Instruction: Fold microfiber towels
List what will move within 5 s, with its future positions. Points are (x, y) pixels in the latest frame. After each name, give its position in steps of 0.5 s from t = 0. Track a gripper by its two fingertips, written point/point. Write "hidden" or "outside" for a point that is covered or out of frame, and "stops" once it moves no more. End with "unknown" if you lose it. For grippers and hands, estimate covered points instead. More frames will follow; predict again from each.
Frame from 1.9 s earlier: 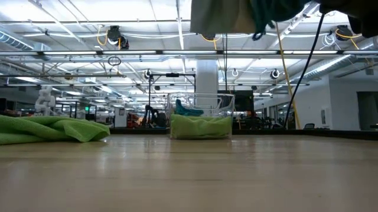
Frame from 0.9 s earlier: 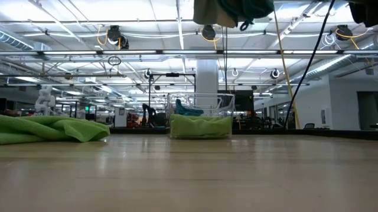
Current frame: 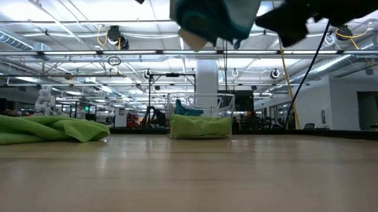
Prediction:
folded teal and grey towel: (216, 13) (206, 36) (202, 42) (202, 45) (201, 67) (200, 90) (198, 93) (198, 88) (206, 106) (205, 111) (205, 113)
robot's left gripper: outside (200, 28)/(201, 25) (194, 35)/(196, 32) (192, 37)/(197, 29) (138, 78)/(144, 78) (141, 53)/(147, 54) (148, 47)/(152, 47) stops
robot's right gripper: (270, 4)/(251, 26) (240, 4)/(233, 32) (216, 11)/(205, 36) (214, 32)/(212, 34) (207, 57)/(207, 58) (206, 81)/(205, 81) (204, 95)/(204, 96) (196, 83)/(196, 84) (209, 99)/(209, 101) (199, 111)/(198, 113) (201, 91)/(197, 95)

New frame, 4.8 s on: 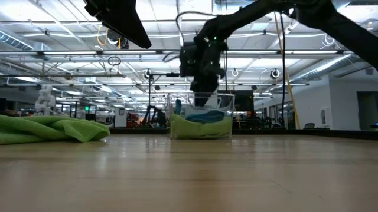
loose green microfiber towel: (47, 130) (47, 130) (47, 130) (47, 130) (47, 130) (50, 130) (59, 127) (97, 106) (133, 84) (159, 79) (168, 76)
robot's left gripper: (147, 47)/(150, 48) (146, 47)/(149, 48) (147, 46)/(151, 48) (148, 45)/(153, 47) (109, 76)/(120, 81) (51, 123)/(66, 136) (89, 130)/(90, 131) (164, 23)/(165, 20) outside outside outside
robot's right gripper: (202, 110)/(199, 112) (184, 82)/(183, 86) (193, 118)/(193, 118) (197, 83)/(197, 83) (264, 72)/(264, 72) (285, 88)/(285, 89) (300, 80)/(300, 80) (312, 61)/(311, 62) (329, 38)/(326, 40) (313, 35)/(285, 54) (289, 46)/(265, 64)

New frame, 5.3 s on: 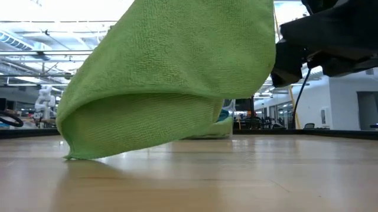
loose green microfiber towel: (171, 75) (178, 78) (220, 94) (250, 102) (262, 108) (273, 115) (277, 118) (281, 121) (278, 124) (282, 128) (282, 130)
robot's left gripper: outside outside outside (194, 32)/(209, 16) (212, 44)/(231, 25) (221, 94)/(243, 83) (237, 107)/(264, 102) (250, 115)/(278, 102) (232, 133)/(239, 133) (211, 102)/(220, 96) (196, 92)/(213, 77)
robot's right gripper: (274, 45)/(249, 64) (266, 67)/(263, 69) (299, 72)/(298, 72) (346, 53)/(346, 53) (361, 59)/(361, 59) (351, 42)/(351, 43) (343, 40)/(343, 40) (343, 41)/(342, 41) (352, 46)/(352, 46) (366, 79)/(365, 79) (366, 82)/(366, 82)

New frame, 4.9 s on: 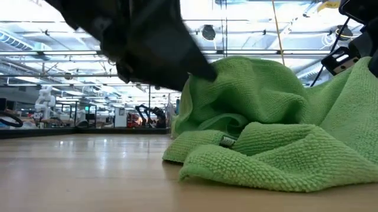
loose green microfiber towel: (282, 130) (279, 131) (278, 131) (278, 131) (279, 131) (281, 131) (272, 130) (270, 131) (272, 131) (262, 137) (252, 136)
robot's left gripper: (196, 94)/(212, 81) (184, 119)/(206, 101) (154, 142)/(175, 134) (164, 140)/(179, 132) (173, 165)/(188, 159) (176, 161)/(182, 158) (148, 155)/(148, 155) (154, 100)/(154, 100) (153, 100)/(154, 100) (147, 85)/(148, 85) (153, 67)/(153, 67)
robot's right gripper: (366, 82)/(366, 82) (366, 81)/(365, 81) (365, 80)/(365, 81) (365, 80)/(365, 81) (365, 79)/(364, 79) (365, 80)/(365, 80) (367, 85)/(366, 85) outside outside outside (366, 106)/(340, 111)

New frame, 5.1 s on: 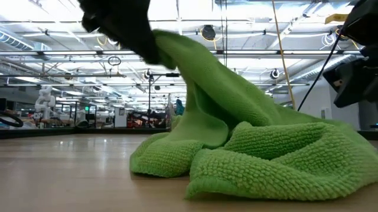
loose green microfiber towel: (250, 135) (254, 127) (265, 122) (269, 121) (270, 121) (273, 122) (279, 120) (281, 123) (283, 127) (285, 128) (289, 125)
robot's left gripper: (156, 63)/(157, 63) (211, 5)/(213, 3) (254, 12)/(256, 10) (254, 20)/(256, 18) (254, 23)/(257, 21) (256, 29)/(259, 27) (239, 43)/(250, 37) (251, 71)/(276, 57) (296, 73)/(332, 54) (277, 86)/(306, 86) (240, 107)/(260, 116)
robot's right gripper: (363, 106)/(338, 111) (324, 43)/(308, 60) outside (293, 18)/(274, 35) (299, 19)/(280, 35) (296, 66)/(290, 69) (326, 78)/(326, 79) (346, 69)/(345, 69) (339, 55)/(338, 55) (339, 46)/(338, 47) (359, 47)/(358, 48)

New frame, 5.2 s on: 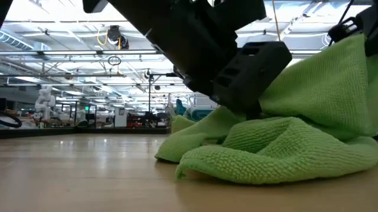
loose green microfiber towel: (291, 124) (292, 129) (293, 127) (293, 124) (292, 125) (288, 125) (288, 121) (293, 116) (297, 115) (301, 112) (304, 109)
robot's left gripper: (248, 107)/(258, 112) (269, 88)/(271, 88) (301, 53)/(323, 43) (295, 51)/(337, 34) (303, 76)/(363, 55) (299, 79)/(354, 61) (316, 82)/(319, 82) (308, 51)/(309, 50) (325, 51)/(326, 50) outside outside
robot's right gripper: (360, 60)/(360, 60) (362, 80)/(362, 80) (360, 65)/(360, 66) (352, 59)/(351, 60) (340, 60)/(339, 60) (320, 49)/(320, 50) (327, 42)/(327, 42) (366, 41)/(362, 43) outside outside outside

